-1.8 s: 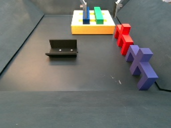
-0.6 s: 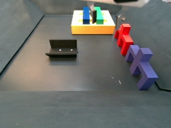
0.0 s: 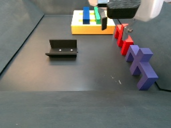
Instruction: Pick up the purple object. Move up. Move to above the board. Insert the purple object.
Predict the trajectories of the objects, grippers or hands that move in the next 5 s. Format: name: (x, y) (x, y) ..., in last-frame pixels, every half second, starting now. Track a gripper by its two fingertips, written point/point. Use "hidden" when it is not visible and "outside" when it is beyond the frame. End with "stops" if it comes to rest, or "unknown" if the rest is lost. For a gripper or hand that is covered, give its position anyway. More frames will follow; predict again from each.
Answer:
gripper: (104, 29)/(123, 38) (113, 32)/(129, 44) (129, 41)/(143, 56) (134, 44)/(148, 60) (136, 46)/(151, 62) (136, 47)/(149, 63) (138, 49)/(149, 65) (138, 49)/(149, 65) (138, 49)/(149, 65) (140, 52)/(145, 59) (141, 51)/(146, 57)

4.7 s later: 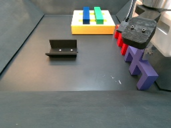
purple three-legged block: (140, 65) (142, 65) (143, 65) (148, 50) (157, 18) (152, 4) (139, 1) hidden hidden hidden hidden
gripper: (140, 51)/(144, 58) (142, 50)/(147, 57) (142, 51)/(148, 58) (148, 40)/(154, 46) outside outside outside outside outside outside outside

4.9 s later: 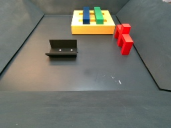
purple three-legged block: hidden (90, 0) (90, 0) (91, 1) (92, 1) (93, 2) (92, 1) (92, 1) (92, 2) (93, 2) (93, 4)

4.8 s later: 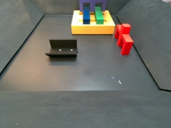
purple three-legged block: (93, 3) (92, 5) (92, 6) (92, 6) (92, 6) (91, 6) (91, 5) (91, 5) (92, 6) (92, 7) (91, 7)
gripper: outside outside outside outside outside (87, 0)/outside outside outside outside (87, 0)/(94, 0) (87, 1)/(94, 1)

